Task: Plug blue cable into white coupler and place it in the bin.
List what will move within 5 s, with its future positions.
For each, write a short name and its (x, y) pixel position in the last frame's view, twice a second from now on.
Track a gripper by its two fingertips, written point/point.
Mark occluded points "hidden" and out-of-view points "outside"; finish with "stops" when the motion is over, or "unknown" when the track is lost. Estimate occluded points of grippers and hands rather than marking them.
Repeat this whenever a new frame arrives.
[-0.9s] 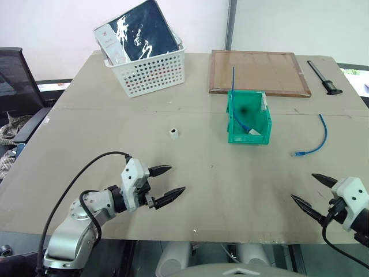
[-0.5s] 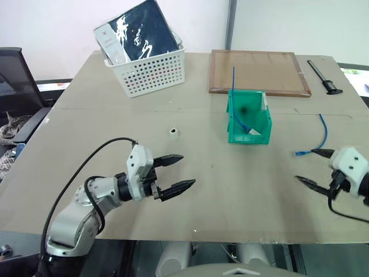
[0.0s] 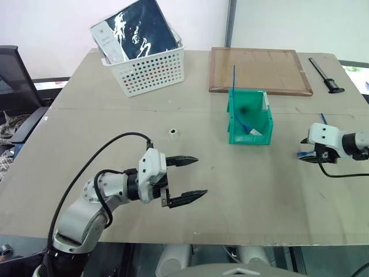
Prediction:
blue network cable: (321, 144) (319, 152) (290, 156) (261, 160) (259, 161) (264, 159) (281, 124) (283, 120) (284, 116) (283, 116) (279, 117)
left gripper: (199, 160)/(208, 191) (201, 154)/(212, 184) (203, 154)/(212, 182) (205, 155)/(213, 180) (223, 158)/(228, 176) (230, 165)/(231, 170) (239, 135)/(239, 142) (237, 134)/(237, 141) (235, 133)/(235, 140) (161, 123)/(174, 135) (164, 129)/(176, 138)
right gripper: (300, 143)/(299, 159) (290, 157)/(289, 161) (272, 160)/(269, 173) (254, 162)/(248, 185) (281, 175)/(267, 196) (279, 167)/(263, 182) (255, 145)/(246, 148) (245, 139)/(239, 141) (238, 133)/(235, 136) (237, 136)/(234, 138) (234, 139)/(231, 141)

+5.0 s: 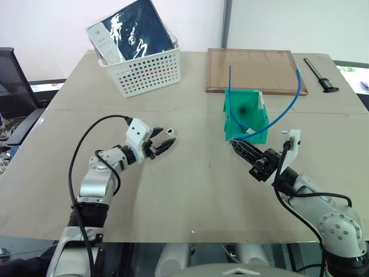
blue network cable: (279, 117) (280, 117) (280, 105) (224, 104) (214, 113) (208, 119) (201, 125) (199, 128) (198, 116) (210, 71) (224, 86)
white coupler: (171, 133) (175, 134) (199, 143) (217, 162) (218, 162) (218, 162) (219, 162) (218, 163) (220, 154) (236, 114) (249, 116)
left gripper: (164, 129)/(176, 138) (173, 133)/(180, 138) (201, 142)/(206, 148) (219, 161)/(221, 167) (220, 162)/(223, 167) (221, 162)/(223, 168) (221, 162)/(223, 168) (220, 163)/(222, 168) (222, 154)/(226, 160) (240, 115)/(243, 120) (255, 108)/(257, 113)
right gripper: (234, 139)/(231, 141) (234, 140)/(231, 142) (234, 138)/(231, 140) (219, 147)/(217, 152) (219, 153)/(217, 158) (218, 154)/(217, 159) (218, 156)/(217, 160) (219, 154)/(219, 167) (238, 149)/(233, 166) (274, 152)/(257, 164) (297, 147)/(267, 161)

